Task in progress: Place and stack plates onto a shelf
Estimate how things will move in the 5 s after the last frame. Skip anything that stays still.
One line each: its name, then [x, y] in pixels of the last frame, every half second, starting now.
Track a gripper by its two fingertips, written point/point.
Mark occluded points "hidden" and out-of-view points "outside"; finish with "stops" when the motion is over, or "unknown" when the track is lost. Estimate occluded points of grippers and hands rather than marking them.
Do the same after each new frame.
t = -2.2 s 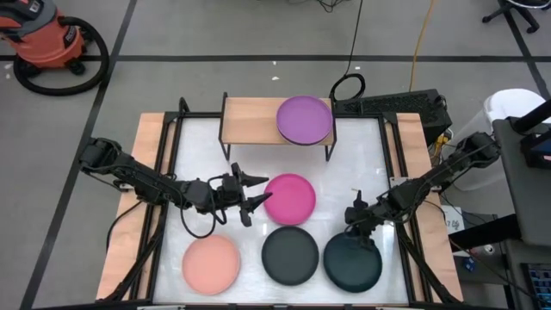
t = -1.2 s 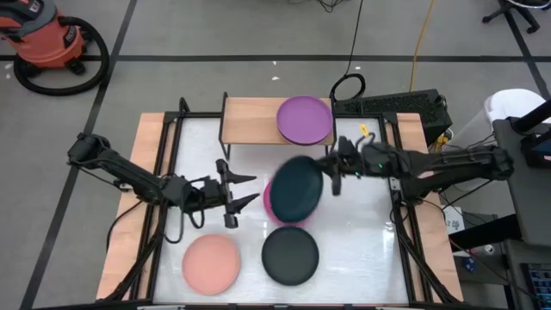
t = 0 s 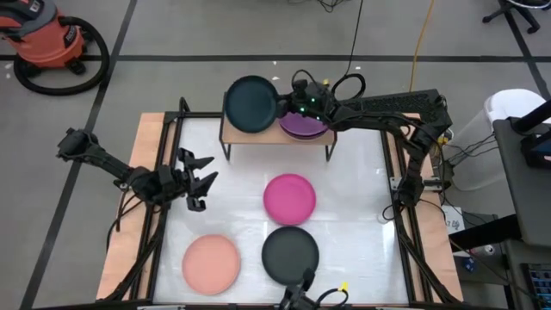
dark teal plate: [251, 104] [250, 110] [250, 116] stops
magenta plate: [289, 199] [289, 199] [289, 199] [289, 199] [289, 199] [289, 198] [287, 195] [285, 191] [288, 183] [272, 156] [248, 117]
robot's left gripper: [214, 158]/[218, 173] [214, 150]/[219, 164] [214, 148]/[220, 162] [224, 155]/[230, 169] [271, 186]/[273, 201] [275, 213]/[271, 225] [274, 211]/[268, 222] [272, 210]/[271, 211] [275, 207]/[275, 208] [262, 186]/[262, 187] [246, 148]/[246, 148]
robot's right gripper: [274, 96]/[274, 96] [270, 95]/[271, 94] [270, 94]/[272, 92] [282, 85]/[284, 81] [309, 135]/[309, 128] [327, 167]/[327, 161] [326, 186]/[325, 180] stops

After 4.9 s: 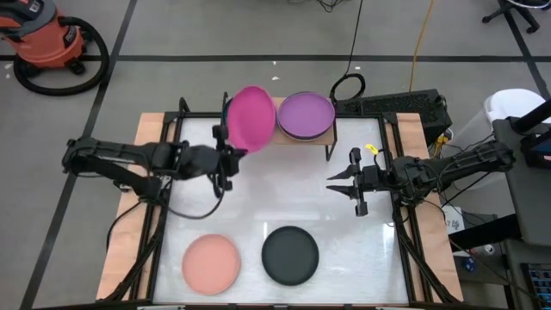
dark gray plate: [290, 256] [290, 256] [290, 256] [290, 256] [290, 256] [290, 256] [290, 256] [291, 255] [293, 254] [294, 253] [283, 210]
robot's left gripper: [248, 151]/[248, 151] [240, 139]/[240, 139] [242, 133]/[242, 137] [235, 120]/[237, 128] [235, 137]/[237, 147] [244, 163]/[245, 172] [252, 167]/[254, 177] stops
robot's right gripper: [327, 186]/[326, 180] [326, 187]/[326, 180] [326, 187]/[326, 181] [326, 187]/[326, 181] [327, 196]/[326, 190] [318, 212]/[317, 206] [311, 230]/[311, 225] [303, 232]/[302, 221] [301, 231]/[301, 220] [299, 231]/[299, 225] [294, 217]/[294, 217]

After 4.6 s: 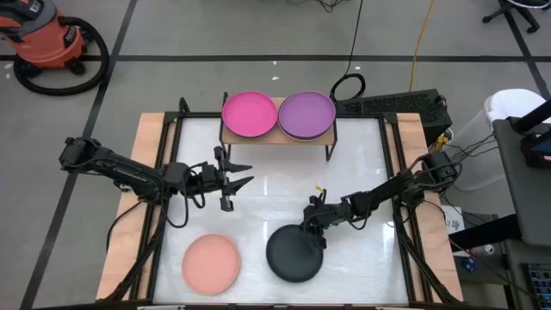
dark gray plate: [294, 253] [280, 199] [266, 144] [253, 114] stops
robot's left gripper: [252, 167]/[254, 177] [246, 167]/[247, 177] [228, 175]/[230, 186] [217, 166]/[220, 176] [217, 162]/[220, 171] [219, 158]/[222, 167] [245, 171]/[248, 181] [244, 209]/[244, 217] [230, 234]/[229, 242] [223, 234]/[222, 241] [224, 236]/[224, 237]
robot's right gripper: [298, 229]/[298, 226] [292, 206]/[292, 206] [288, 121]/[288, 121] [268, 91]/[268, 91] [273, 84]/[274, 84] [268, 92]/[272, 87] [298, 122]/[299, 113] [320, 159]/[320, 149] [317, 188]/[316, 179] [317, 197]/[316, 188] [317, 196]/[316, 186]

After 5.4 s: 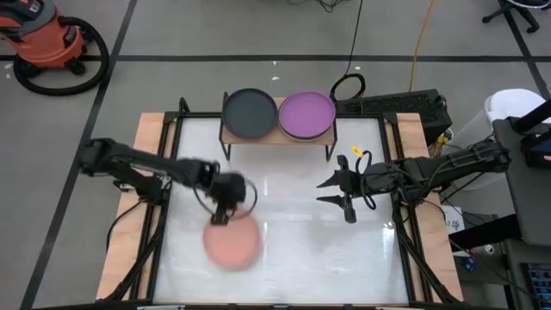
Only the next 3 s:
peach plate: [232, 239] [257, 127] [254, 120] [251, 114] stops
robot's left gripper: [236, 210]/[236, 210] [242, 104]/[242, 104] [236, 89]/[236, 89] [230, 91]/[235, 95] [219, 71]/[223, 78] [224, 119]/[225, 124] [221, 146]/[222, 150]
robot's right gripper: [317, 196]/[316, 186] [317, 196]/[316, 186] [319, 197]/[318, 187] [319, 195]/[318, 186] [332, 186]/[331, 176] [347, 184]/[346, 175] [353, 185]/[352, 176]

